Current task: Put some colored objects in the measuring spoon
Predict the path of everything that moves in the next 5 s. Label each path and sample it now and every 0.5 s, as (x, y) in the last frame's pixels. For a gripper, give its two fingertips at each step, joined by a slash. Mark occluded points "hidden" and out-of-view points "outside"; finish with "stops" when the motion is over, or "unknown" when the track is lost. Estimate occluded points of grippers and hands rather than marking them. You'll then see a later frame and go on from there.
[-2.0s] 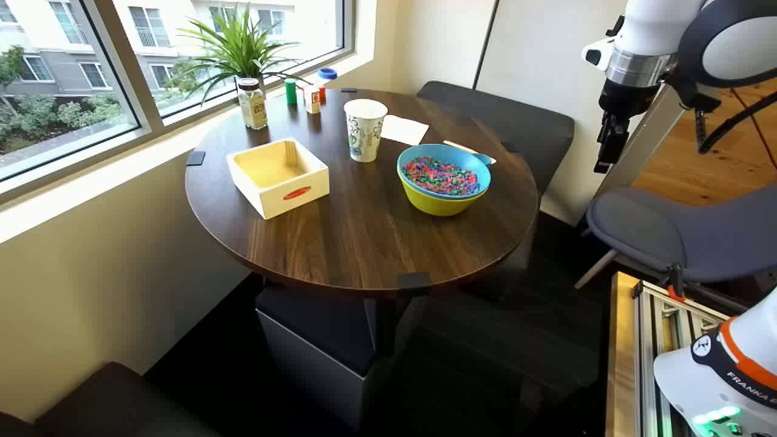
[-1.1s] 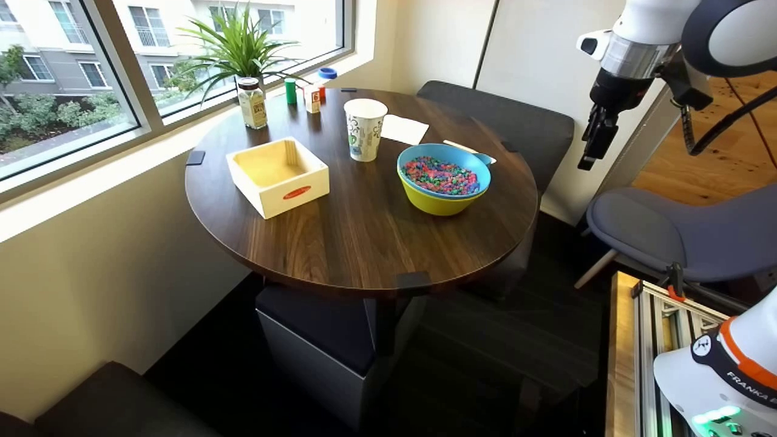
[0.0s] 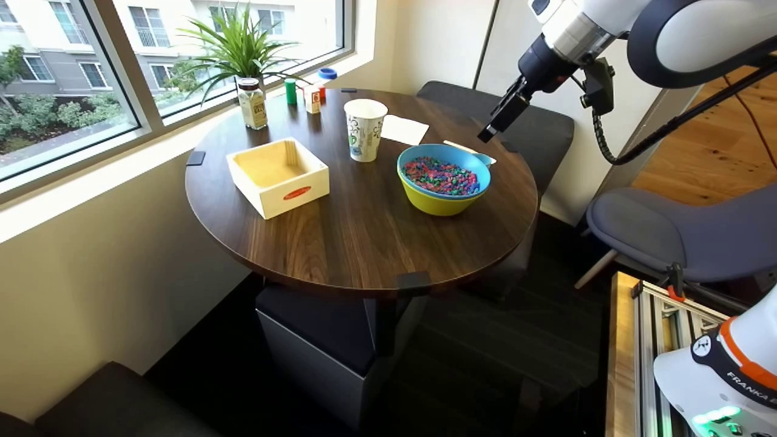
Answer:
small colored beads: (431, 183) (431, 183) (431, 183) (431, 183) (431, 183) (431, 183) (432, 174) (432, 166) (451, 144) (472, 149) (479, 152)
gripper: (494, 117)/(482, 139) (483, 132)/(470, 151) (469, 151)/(454, 170) (452, 163)/(440, 179) (444, 168)/(435, 179) (440, 172)/(432, 182) (436, 175)/(434, 177) (435, 163)/(433, 165) (452, 140)/(450, 141) (476, 147)/(474, 148) (483, 149)/(480, 150)

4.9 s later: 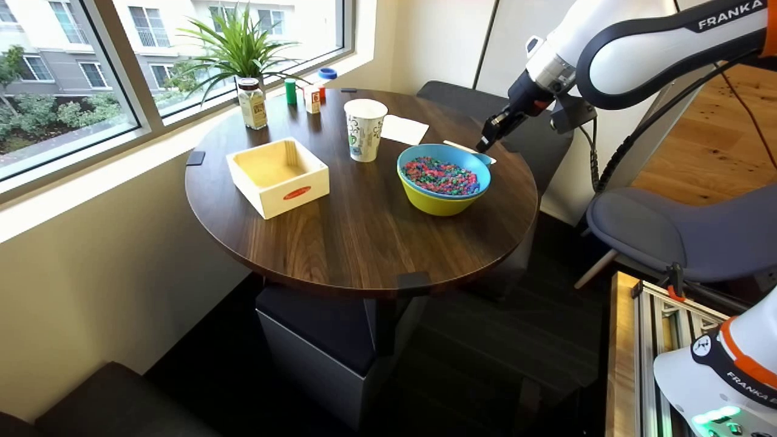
small colored beads: (427, 185) (427, 185) (427, 185) (427, 185) (427, 185) (427, 185) (427, 185) (427, 185) (428, 183) (432, 170) (442, 138)
gripper: (482, 149)/(480, 150) (481, 149)/(479, 150) (480, 152)/(474, 154) (485, 143)/(468, 151) (479, 113)/(458, 124) (446, 130)/(427, 146) (434, 161)/(421, 175) (434, 171)/(425, 183) (431, 176)/(428, 180) (430, 172)/(429, 174) (445, 137)/(444, 138)

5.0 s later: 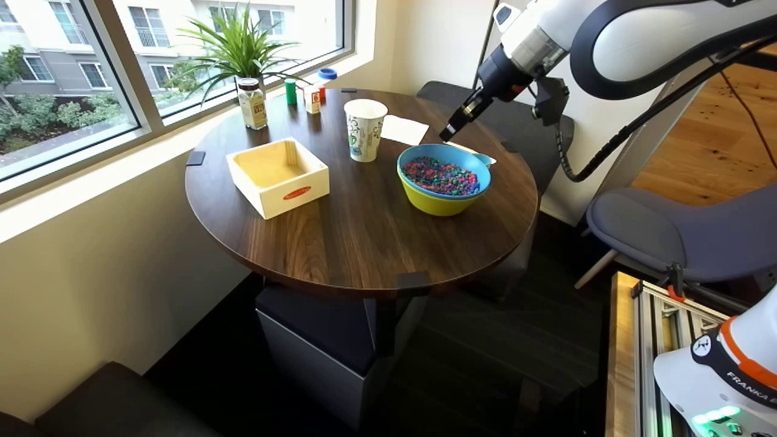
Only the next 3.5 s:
small colored beads: (442, 138) (470, 147) (485, 153) (484, 152) (479, 154) stops
gripper: (445, 137)/(444, 138) (476, 140)/(474, 141) (488, 152)/(487, 153) (487, 150)/(485, 151) (481, 151)/(479, 152) (483, 150)/(473, 156) (489, 125)/(469, 136) (477, 96)/(458, 109)

